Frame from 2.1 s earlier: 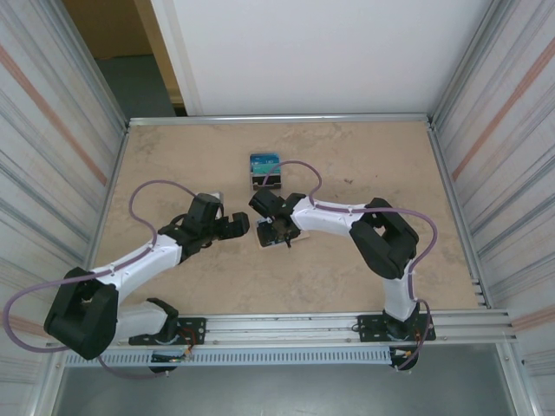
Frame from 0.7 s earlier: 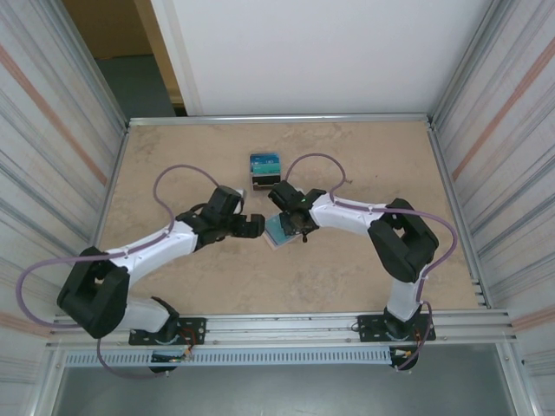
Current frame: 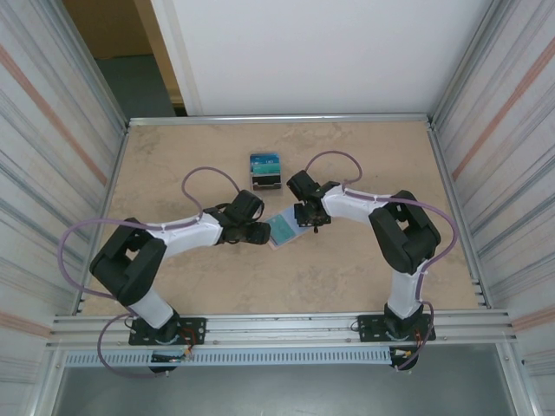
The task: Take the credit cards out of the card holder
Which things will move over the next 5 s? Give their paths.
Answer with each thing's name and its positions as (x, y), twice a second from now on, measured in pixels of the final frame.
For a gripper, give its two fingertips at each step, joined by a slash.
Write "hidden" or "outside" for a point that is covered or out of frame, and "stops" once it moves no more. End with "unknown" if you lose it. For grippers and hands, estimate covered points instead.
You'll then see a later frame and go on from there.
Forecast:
robot's right gripper: (305, 217)/(311, 217) (298, 230)/(303, 230) (301, 223)/(308, 223) (289, 217)/(293, 218) (282, 226)/(286, 227) (280, 227)/(283, 228) (279, 226)/(281, 227) (279, 227)/(281, 227) (279, 226)/(280, 227) (282, 226)/(282, 226) (289, 225)/(289, 225)

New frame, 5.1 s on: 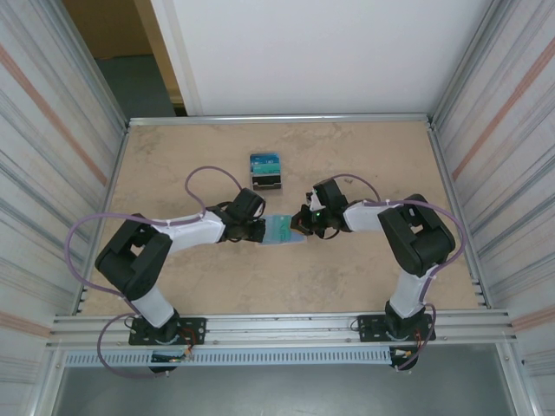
first teal credit card: (283, 228) (284, 228) (287, 227) (288, 226) (288, 225) (291, 223) (301, 218) (296, 213) (289, 208) (284, 214) (281, 219)
robot's left gripper: (258, 229)/(261, 230) (264, 222)/(269, 223) (275, 226)/(278, 227) (275, 226)/(278, 228) (276, 227)/(278, 228) (274, 229)/(277, 230) (268, 227)/(276, 229) (244, 195)/(266, 198) (253, 188)/(270, 198) (263, 195)/(272, 211) (278, 212)/(279, 214)
robot's right gripper: (290, 225)/(290, 225) (293, 225)/(293, 225) (294, 223)/(294, 223) (295, 220)/(297, 221) (288, 218)/(291, 220) (294, 220)/(294, 220) (303, 217)/(304, 218) (302, 210)/(302, 210) (293, 205)/(293, 205) (287, 210)/(287, 210) (283, 218)/(283, 218)

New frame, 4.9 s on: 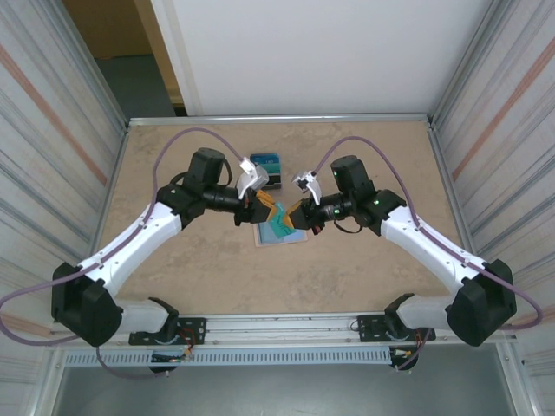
first teal credit card: (281, 220) (279, 215) (280, 205) (278, 198) (282, 210) (284, 218) (283, 220) (276, 200) (267, 178) (266, 171) (266, 169)
robot's left gripper: (276, 205)/(277, 211) (278, 213)/(278, 214) (271, 198)/(272, 198) (272, 191)/(272, 192) (268, 178)/(277, 195) (278, 199)/(280, 213) (286, 217)/(286, 218) (273, 201)/(273, 201) (258, 177)/(258, 177) (259, 163)/(260, 163) (261, 162)/(261, 163)
robot's right gripper: (282, 217)/(283, 217) (289, 215)/(295, 207) (287, 207)/(296, 204) (278, 196)/(278, 196) (284, 205)/(284, 204) (287, 217)/(287, 216) (287, 219)/(289, 216) (293, 210)/(312, 194) (317, 186)/(345, 179) (338, 179)/(370, 181) (350, 175)/(381, 182)

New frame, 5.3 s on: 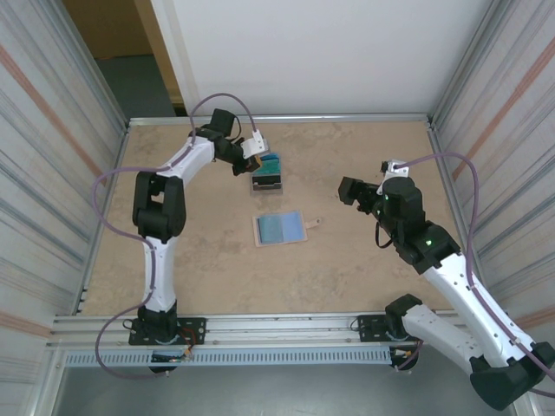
open card holder wallet: (280, 229) (280, 229) (280, 229) (280, 229) (280, 229) (280, 229) (280, 229) (280, 229) (280, 229) (280, 229) (286, 239)
robot's left gripper: (261, 164)/(261, 164) (261, 167)/(261, 168) (261, 175)/(261, 176) (260, 176)/(261, 179) (254, 157)/(259, 167) (216, 167)/(243, 182) (193, 196)/(223, 195) (190, 203)/(219, 198) (192, 203)/(221, 198) (195, 203)/(223, 199) (198, 200)/(227, 198)
robot's right gripper: (349, 176)/(381, 183) (349, 177)/(381, 184) (347, 179)/(379, 185) (342, 183)/(374, 189) (334, 187)/(361, 190) (304, 208)/(322, 206) (276, 222)/(287, 220) (262, 228)/(274, 224) (262, 230)/(275, 226) (266, 230)/(272, 228) (274, 244)/(279, 243)

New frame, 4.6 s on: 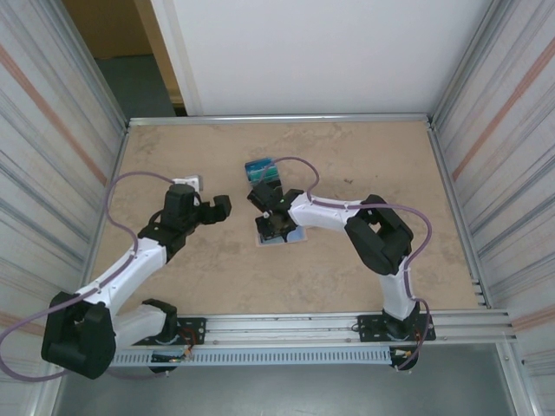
open card holder wallet: (280, 229) (287, 242) stops
robot's left gripper: (196, 203)/(225, 199) (198, 201)/(227, 198) (198, 199)/(227, 197) (208, 199)/(238, 200) (225, 209)/(255, 214) (237, 227)/(265, 237) stops
robot's right gripper: (266, 231)/(271, 229) (275, 244)/(280, 243) (285, 234)/(291, 232) (301, 230)/(308, 229) (307, 224)/(315, 224) (293, 229)/(298, 230) (290, 235)/(294, 236) (290, 237)/(294, 237) (289, 238)/(292, 239) stops

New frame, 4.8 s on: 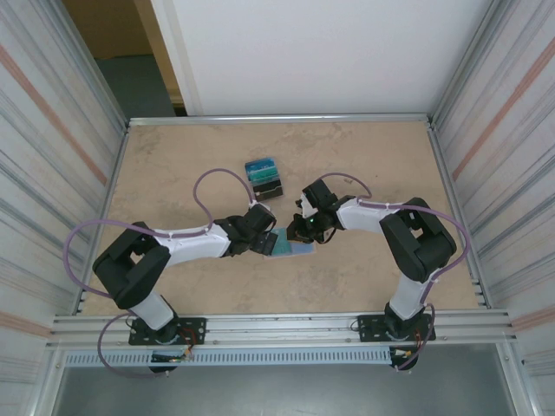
robot's left gripper: (241, 227)/(269, 238) (242, 227)/(269, 238) (242, 227)/(269, 238) (242, 227)/(269, 238) (242, 227)/(269, 239) (242, 227)/(269, 239) (242, 227)/(269, 239) (243, 227)/(270, 239) (251, 221)/(278, 234) stops

